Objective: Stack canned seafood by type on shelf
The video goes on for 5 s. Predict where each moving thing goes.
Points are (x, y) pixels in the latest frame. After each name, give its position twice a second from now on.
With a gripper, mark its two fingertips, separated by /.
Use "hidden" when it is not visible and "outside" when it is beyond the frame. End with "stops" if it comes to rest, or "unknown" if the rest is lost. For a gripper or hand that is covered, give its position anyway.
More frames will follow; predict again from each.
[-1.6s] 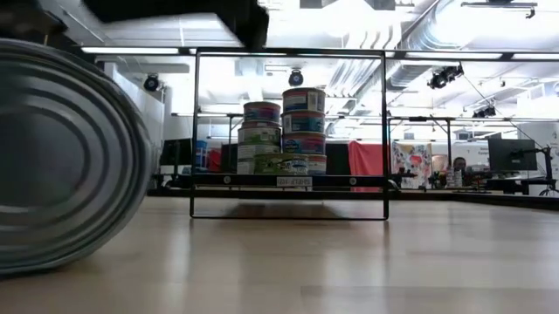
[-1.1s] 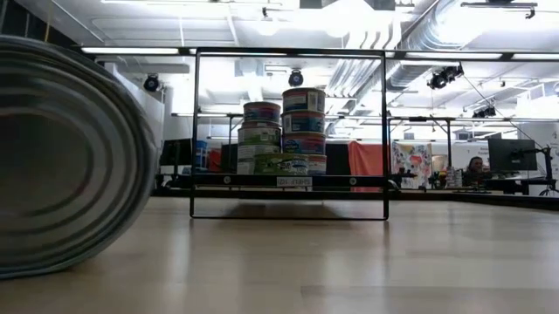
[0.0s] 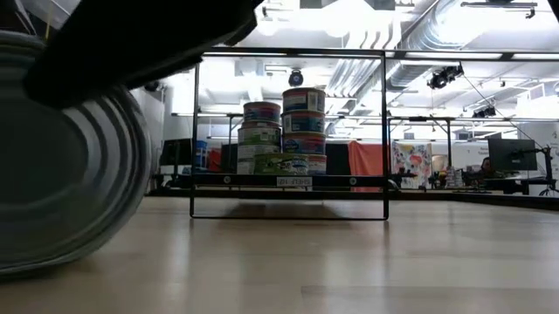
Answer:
green-labeled seafood can: (17, 154) (312, 122) (526, 103) (417, 120) (324, 99) (295, 112) (293, 118) (304, 111) (301, 117) (294, 127) (286, 136)
black metal shelf: (289, 134) (289, 134) (289, 134) (289, 134) (286, 134) (273, 135) (276, 137) (280, 138) stops
robot's left gripper: (26, 184)/(26, 184) (48, 156)/(48, 156) (40, 124)/(40, 124) (94, 123)/(94, 123) (132, 129)/(132, 129) (117, 144)/(117, 144) (74, 167)/(74, 167) (68, 173)/(68, 173) (68, 175)/(68, 175) (62, 177)/(62, 177) (62, 177)/(62, 177)
robot's right gripper: (41, 94)/(54, 101) outside outside (423, 102)/(417, 101) (331, 93)/(327, 83) (304, 108)/(299, 96) (306, 131)/(298, 119) (327, 129)/(317, 118) (324, 114)/(315, 103) (306, 130)/(297, 119) (306, 137)/(288, 113)

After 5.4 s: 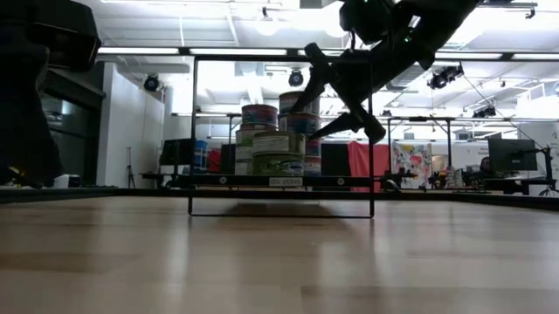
robot's left gripper: (54, 179)/(54, 179) (41, 184)/(41, 184) (41, 186)/(41, 186) (40, 186)/(40, 186) (39, 185)/(39, 185) (18, 137)/(18, 137) (131, 23)/(131, 23) (138, 33)/(138, 33) (128, 49)/(128, 49) (140, 78)/(140, 78) (141, 80)/(141, 80)
robot's right gripper: (308, 140)/(291, 117) (312, 134)/(296, 115) (300, 137)/(289, 124) (294, 134)/(294, 134) (292, 149)/(292, 149) (295, 136)/(295, 136) (394, 138)/(394, 138) (429, 75)/(429, 75) (447, 40)/(447, 40) (456, 62)/(456, 62) (443, 96)/(443, 96)

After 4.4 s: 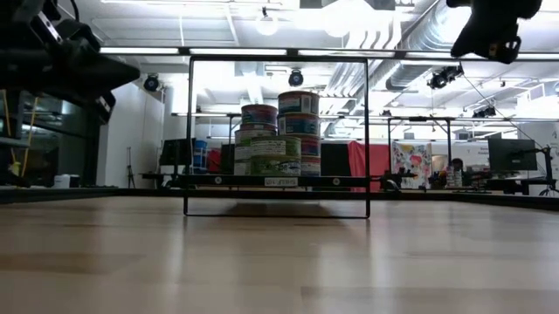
robot's right gripper: (454, 54)/(454, 54) (445, 93)/(445, 93) (447, 101)/(447, 101) (449, 96)/(449, 96) (447, 67)/(447, 67) (447, 73)/(447, 73) stops

